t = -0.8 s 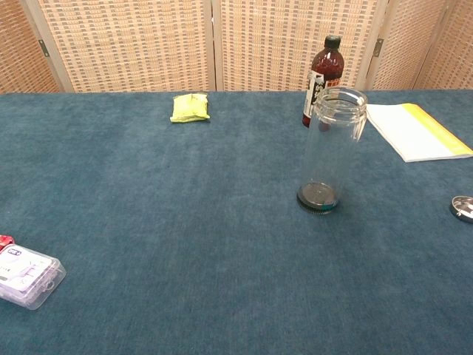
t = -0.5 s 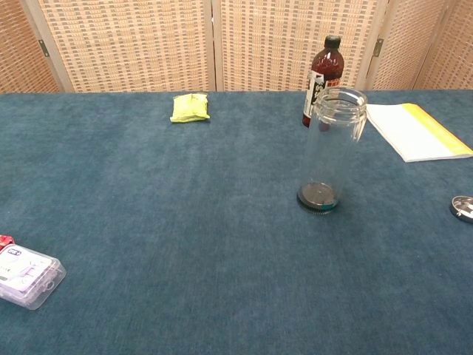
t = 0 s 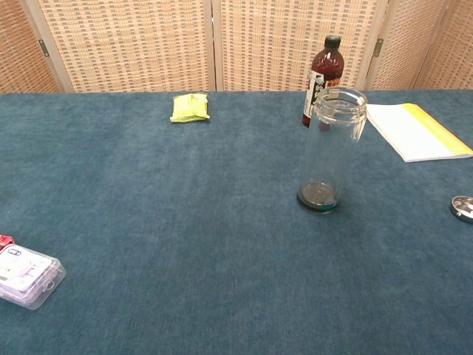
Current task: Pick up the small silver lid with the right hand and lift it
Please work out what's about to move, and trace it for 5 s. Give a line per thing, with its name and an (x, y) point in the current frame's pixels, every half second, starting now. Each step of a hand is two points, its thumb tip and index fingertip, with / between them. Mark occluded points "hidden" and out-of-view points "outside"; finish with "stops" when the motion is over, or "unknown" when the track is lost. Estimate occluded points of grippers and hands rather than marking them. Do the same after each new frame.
small silver lid: (466, 209) (466, 209) (466, 209) (466, 209) (466, 209) (466, 209) (465, 208) (465, 203) (464, 185) (451, 143) (423, 92)
right robot hand: outside outside outside outside (472, 214)/(471, 196) (472, 217)/(468, 204) (470, 215)/(467, 206) (468, 209)/(468, 204) (467, 189)/(468, 185) (455, 139)/(457, 133) (426, 80)/(428, 75)

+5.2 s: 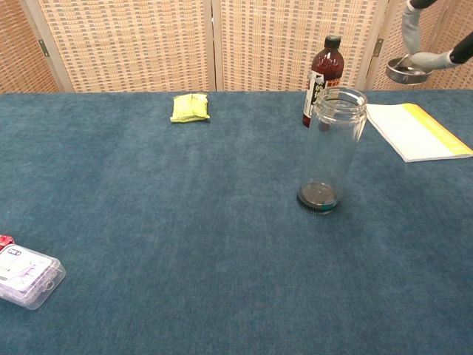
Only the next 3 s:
small silver lid: (408, 71) (365, 70) (347, 84) (342, 96) (341, 107) stops
right robot hand: (410, 58)/(414, 54) (366, 56)/(368, 50) (347, 72)/(349, 66) (346, 84)/(341, 74) (364, 87)/(330, 58) (385, 64)/(347, 27) outside

